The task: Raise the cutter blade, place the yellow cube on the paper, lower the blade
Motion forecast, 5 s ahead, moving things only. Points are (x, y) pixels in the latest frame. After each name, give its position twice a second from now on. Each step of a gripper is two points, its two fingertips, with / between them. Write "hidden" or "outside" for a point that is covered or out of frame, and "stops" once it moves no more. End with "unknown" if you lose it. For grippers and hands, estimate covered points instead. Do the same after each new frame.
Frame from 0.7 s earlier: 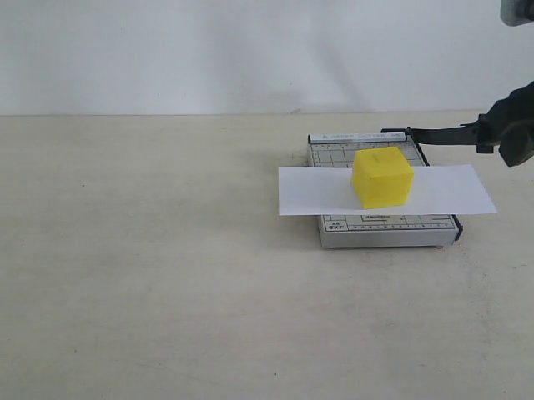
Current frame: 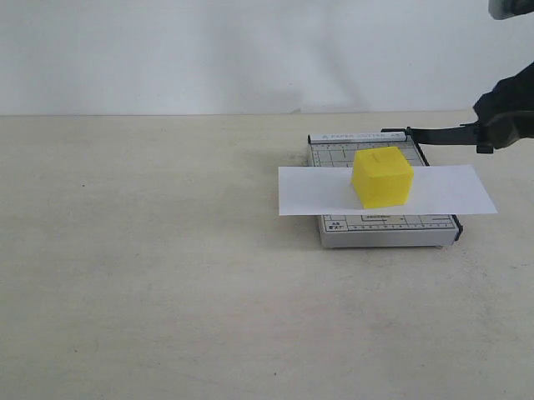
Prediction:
black paper cutter blade arm: (472, 138) (472, 138) (472, 138) (472, 138) (472, 162) (468, 206) (465, 220) (468, 216) (469, 212) (468, 208) (469, 203)
robot's right gripper: (529, 120)/outside outside (518, 120)/outside outside (532, 127)/outside (502, 245)/(523, 242) (492, 266)/(511, 264) (504, 243)/(523, 242) (493, 252)/outside (489, 230)/outside (496, 191)/outside

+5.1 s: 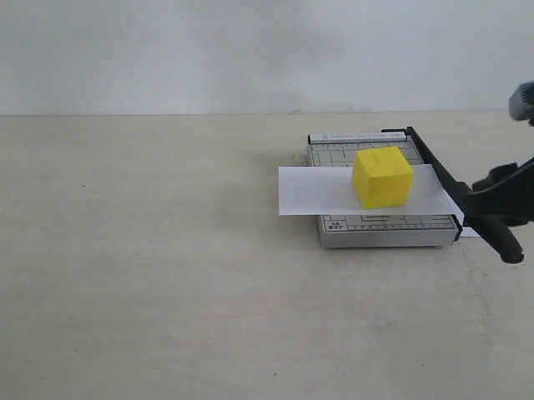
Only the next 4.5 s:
robot's right gripper: (509, 167)/outside outside outside outside outside outside stops

